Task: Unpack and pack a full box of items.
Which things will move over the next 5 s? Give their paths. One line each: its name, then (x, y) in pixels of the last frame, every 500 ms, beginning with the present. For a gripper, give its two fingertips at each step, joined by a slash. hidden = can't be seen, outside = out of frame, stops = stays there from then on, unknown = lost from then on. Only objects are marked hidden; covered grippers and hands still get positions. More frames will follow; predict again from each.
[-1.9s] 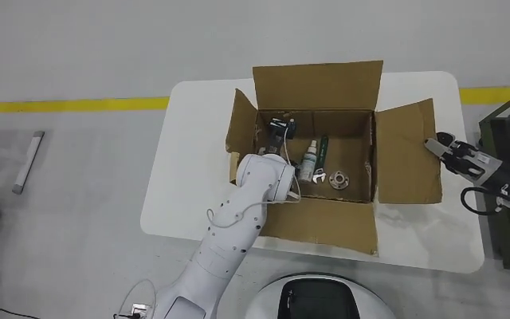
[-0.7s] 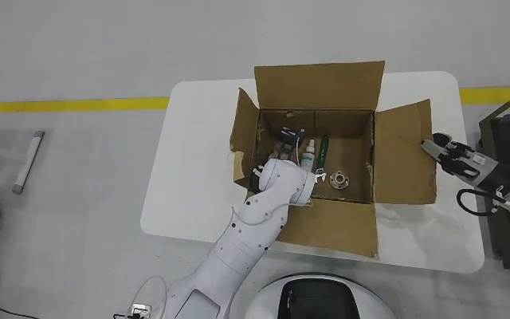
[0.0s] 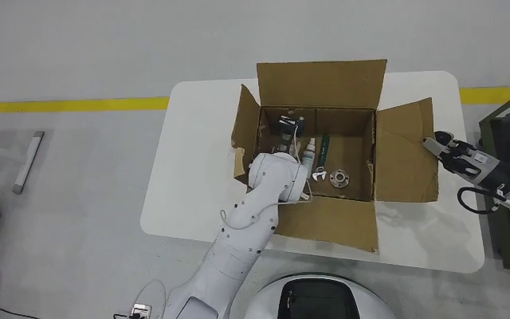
clear plastic bottle: (273, 163) (242, 119) hidden hidden hidden hidden hidden (222, 187) hidden hidden (221, 187)
robot's left gripper: (273, 155)/(296, 163) (242, 125)/(272, 129) (161, 130)/(192, 126) (184, 175)/(209, 176) (205, 191)/(228, 193) (194, 181)/(239, 184) (164, 138)/(224, 136) (229, 106)/(296, 120) (239, 127)/(294, 138) (218, 132)/(270, 136) (285, 129)/(339, 151)

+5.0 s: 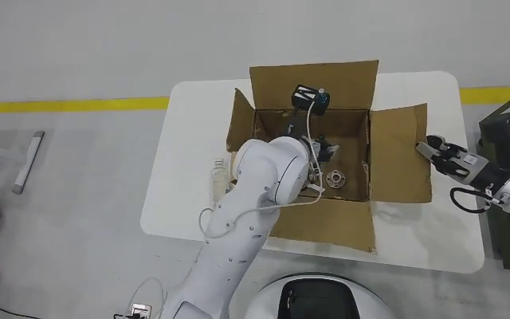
white spray bottle: hidden hidden hidden hidden (306, 163) (306, 163) (304, 163) (304, 157) (305, 134) (306, 138) (305, 161)
robot's left gripper: (285, 129)/(339, 151) (287, 146)/(335, 166) (285, 149)/(332, 168) (303, 157)/(318, 163) (298, 156)/(318, 164) (292, 158)/(317, 168) (292, 159)/(313, 168) (298, 158)/(309, 162) (307, 125)/(322, 129) (292, 125)/(308, 130) (298, 156)/(310, 161)

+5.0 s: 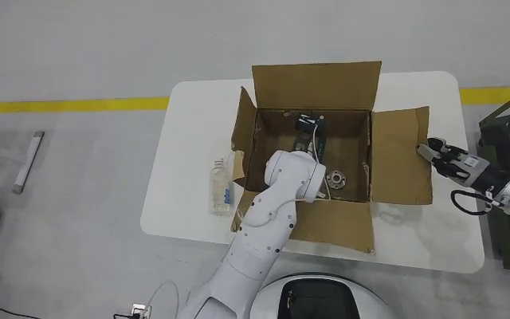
open cardboard box: (318, 156) (318, 156) (318, 156) (319, 156) (320, 155) (327, 154) (333, 153) stops
clear plastic bottle: (221, 187) (221, 187) (221, 187) (221, 187) (221, 187) (221, 187) (221, 187) (221, 187) (221, 187) (226, 187) (231, 186)
white spray bottle: (305, 161) (305, 162) (304, 163) (304, 158) (303, 150) (269, 131) (209, 130) hidden hidden hidden hidden
green-handled adjustable wrench: (320, 159) (320, 159) (320, 159) (320, 159) (321, 159) (326, 159) (331, 159) stops
round metal flange: (335, 179) (335, 179) (335, 179) (336, 179) (338, 179) (344, 178) (350, 177) stops
robot's left gripper: (298, 156)/(310, 161) (291, 160)/(312, 168) (288, 162)/(314, 171) (287, 164)/(311, 173) (294, 152)/(305, 156) (266, 121)/(281, 123) (196, 127)/(211, 127) (172, 165)/(185, 165) (186, 188)/(197, 189) (187, 190)/(210, 191) (170, 171)/(218, 171)
robot's right gripper: (417, 146)/(417, 146) (417, 145)/(417, 145) (417, 146)/(417, 146) (417, 147)/(417, 146) (418, 144)/(418, 144) (431, 134)/(431, 134) (429, 134)/(441, 127) (437, 138)/(464, 122) (437, 138)/(465, 122) (436, 138)/(464, 122) (444, 127)/(482, 90)

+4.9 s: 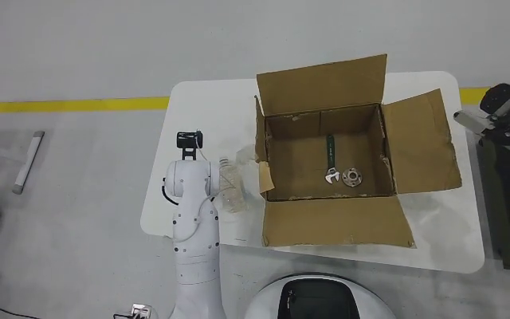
robot's left gripper: (170, 176)/(217, 177) (170, 165)/(220, 166) stops
robot's right gripper: (454, 118)/(490, 91) (379, 159)/(391, 146) (378, 155)/(378, 154) (364, 144)/(365, 144) (365, 143)/(365, 143) (355, 148)/(356, 147) (328, 159)/(350, 148) (323, 162)/(345, 152) (323, 160)/(345, 154) (322, 163)/(344, 158) (323, 164)/(339, 160)

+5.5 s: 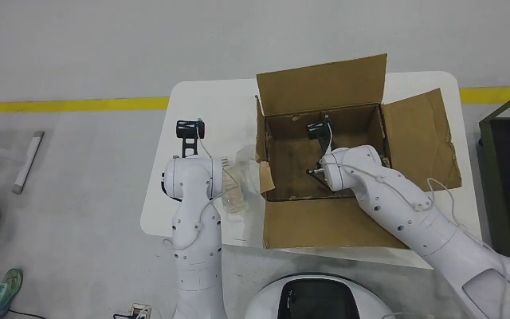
robot's right gripper: (327, 161)/(329, 161) (325, 160)/(325, 160) (305, 164)/(346, 150) (303, 164)/(349, 149) (303, 164)/(349, 149) (313, 160)/(336, 152) (310, 162)/(334, 152) (301, 159)/(348, 148) (301, 159)/(347, 150) (296, 161)/(341, 150) (308, 158)/(331, 153)

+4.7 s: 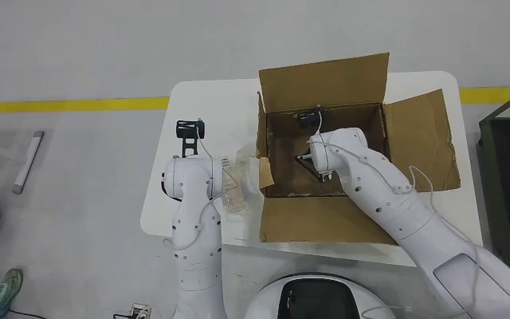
green-handled adjustable wrench: (328, 158) (328, 158) (328, 158) (326, 158) (324, 158) (323, 156) (334, 148) (346, 139) (374, 126) (404, 121) (440, 104)
robot's right gripper: (300, 159)/(339, 151) (310, 160)/(335, 155) (314, 160)/(336, 157) (314, 161)/(330, 158) (320, 160)/(322, 160) (318, 153)/(320, 153) (332, 140)/(335, 139) (333, 135)/(336, 134) (389, 125)/(391, 125) (381, 133)/(383, 133) (467, 103)/(469, 104)

